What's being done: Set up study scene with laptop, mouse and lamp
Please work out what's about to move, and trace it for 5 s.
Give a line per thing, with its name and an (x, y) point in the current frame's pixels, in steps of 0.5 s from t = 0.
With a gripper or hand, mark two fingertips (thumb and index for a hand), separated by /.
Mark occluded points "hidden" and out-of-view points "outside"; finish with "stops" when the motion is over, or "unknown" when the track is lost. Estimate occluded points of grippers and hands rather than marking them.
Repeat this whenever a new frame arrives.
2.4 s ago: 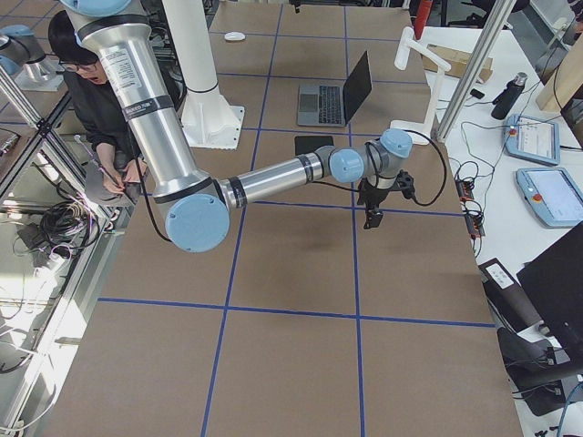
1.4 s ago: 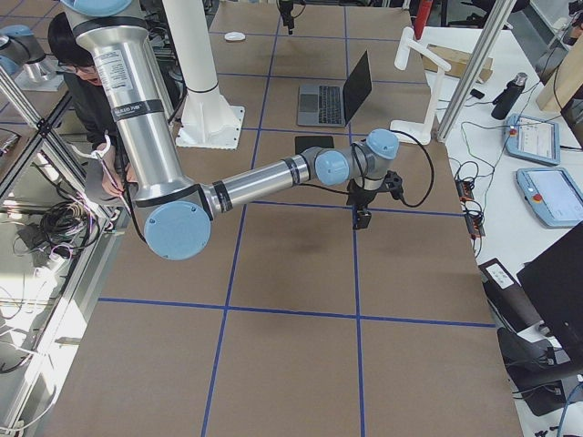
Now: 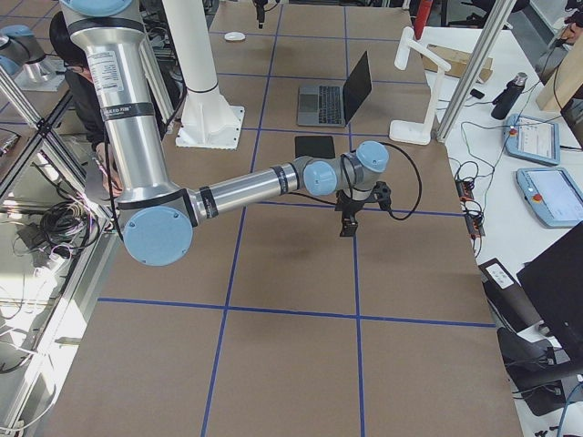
robot's left gripper: (257, 22)/(258, 29) (250, 25)/(250, 33) (244, 27)/(243, 35) (238, 30)/(236, 39) (237, 31)/(235, 40) (236, 31)/(234, 40) (235, 31)/(233, 40) (235, 33)/(232, 42) (233, 34)/(231, 43) stops

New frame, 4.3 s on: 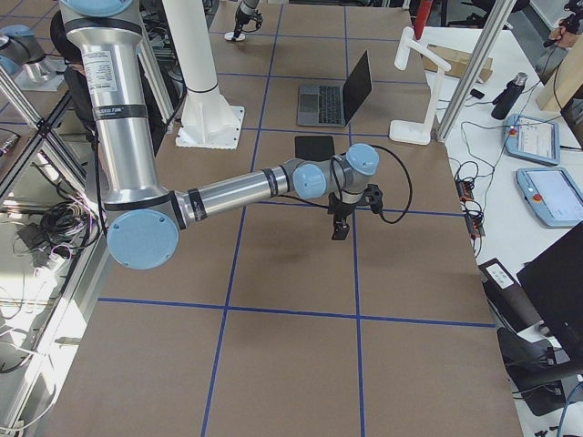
white computer mouse: (235, 36) (232, 36) (230, 36) (231, 41) (238, 52) (253, 69) (269, 87) (288, 109) (302, 125) (307, 132) (312, 139)
robot's left gripper: (232, 36)/(231, 42) (231, 36)/(230, 42) (228, 38)/(228, 43) (227, 38)/(229, 42) (233, 53)/(235, 57) (246, 69)/(250, 75) (264, 86)/(268, 93) (282, 107)/(287, 115) (302, 127)/(304, 136) (309, 135)/(310, 144) (310, 137)/(311, 147)
robot's right gripper: (330, 215)/(335, 239) (329, 215)/(334, 239) (330, 215)/(334, 239) (329, 216)/(333, 239) (329, 218)/(333, 242) (329, 221)/(333, 245) (329, 227)/(332, 251) stops

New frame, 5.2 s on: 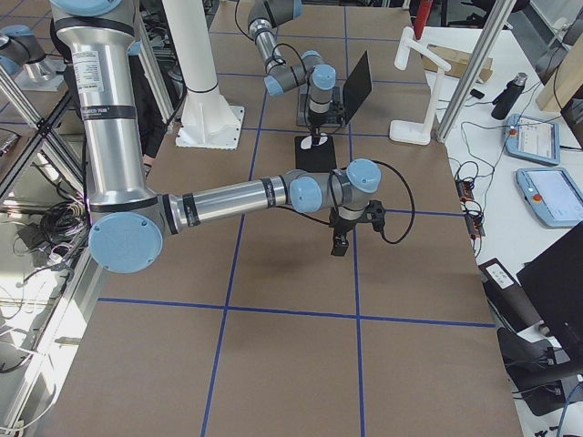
human hand on the right: outside outside outside outside (133, 180)/(136, 191) (128, 181)/(131, 191) (124, 184)/(128, 193) (123, 181)/(125, 194) stops
robot's left gripper: (311, 138)/(311, 148) (313, 139)/(313, 149) (312, 137)/(314, 151) (316, 120)/(317, 134) (311, 75)/(310, 86) (328, 34)/(327, 46) (343, 1)/(342, 11) outside outside stops
robot's right gripper: (332, 228)/(334, 253) (332, 227)/(334, 252) (332, 227)/(335, 252) (336, 229)/(337, 255) (340, 233)/(340, 260) (339, 239)/(339, 267) (337, 243)/(335, 271) (334, 247)/(330, 277) (326, 256)/(319, 286) (322, 262)/(314, 292) (321, 269)/(311, 300)

